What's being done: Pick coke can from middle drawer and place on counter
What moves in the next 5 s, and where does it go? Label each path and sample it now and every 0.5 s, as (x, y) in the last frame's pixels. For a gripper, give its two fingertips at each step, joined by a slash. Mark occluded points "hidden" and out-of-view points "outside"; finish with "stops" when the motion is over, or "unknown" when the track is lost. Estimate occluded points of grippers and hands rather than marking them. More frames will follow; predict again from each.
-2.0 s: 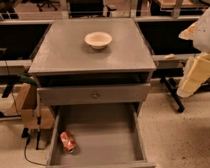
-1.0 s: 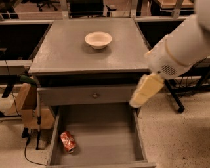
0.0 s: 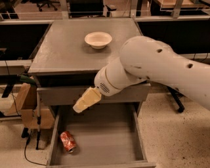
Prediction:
robot gripper with yellow fingers: (76, 110)/(97, 76) (74, 114)/(94, 81) (68, 125)/(88, 94) (62, 138)/(81, 106) (56, 151)/(75, 118) (53, 157)/(71, 124) (56, 149)/(74, 119) (60, 146)/(76, 118) (61, 146)/(75, 120) (59, 149)/(73, 123) (58, 150)/(71, 126)

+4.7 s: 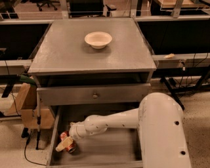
red coke can: (68, 142) (68, 142) (67, 142) (67, 141) (67, 139) (72, 137) (78, 136) (84, 134) (85, 124) (85, 112) (84, 109)
robot gripper with yellow fingers: (58, 150)/(72, 124) (58, 150)/(70, 127) (59, 150)/(69, 131) (61, 148)/(69, 134) (62, 145)/(69, 133) (68, 143)/(75, 131) (74, 142)/(81, 130) (80, 141)/(87, 128) (82, 132)/(87, 118) (82, 120)/(86, 104) (81, 117)/(85, 101)

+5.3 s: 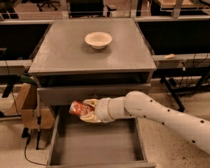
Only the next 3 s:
red coke can: (83, 110) (86, 92) (93, 68) (98, 54) (103, 40) (103, 45) (103, 55)
robot gripper with yellow fingers: (81, 118)/(84, 102) (84, 101)/(87, 84) (90, 77)/(94, 59) (95, 63)/(99, 45) (100, 48)/(104, 31) (100, 52)/(103, 36) (99, 61)/(101, 44)

